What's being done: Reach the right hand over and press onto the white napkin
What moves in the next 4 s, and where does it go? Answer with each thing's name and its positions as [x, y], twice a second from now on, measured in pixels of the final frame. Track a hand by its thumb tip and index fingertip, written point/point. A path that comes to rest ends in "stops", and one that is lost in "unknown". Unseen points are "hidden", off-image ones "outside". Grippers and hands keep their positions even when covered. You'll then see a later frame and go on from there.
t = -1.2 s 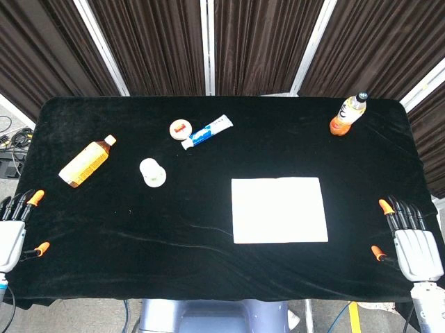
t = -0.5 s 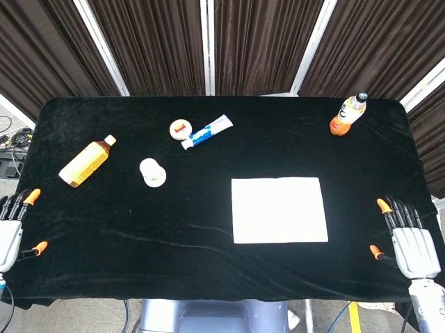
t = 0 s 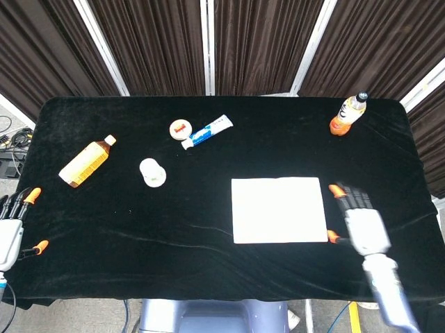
white folded napkin: [279, 210] [279, 210] [279, 210] [279, 210] [279, 210] [279, 210] [280, 208] [283, 202] [287, 196]
left robot hand: [47, 241]/[40, 189] [43, 240]/[34, 188] [41, 239]/[31, 187] [39, 239]/[29, 186] [37, 238]/[25, 186] [35, 237]/[23, 186] stops
right robot hand: [328, 232]/[330, 186] [281, 236]/[281, 195] [261, 245]/[261, 204] [247, 244]/[249, 204] [245, 245]/[246, 205] [248, 245]/[248, 206] [250, 241]/[251, 204] [255, 230]/[259, 196] [260, 219]/[268, 187]

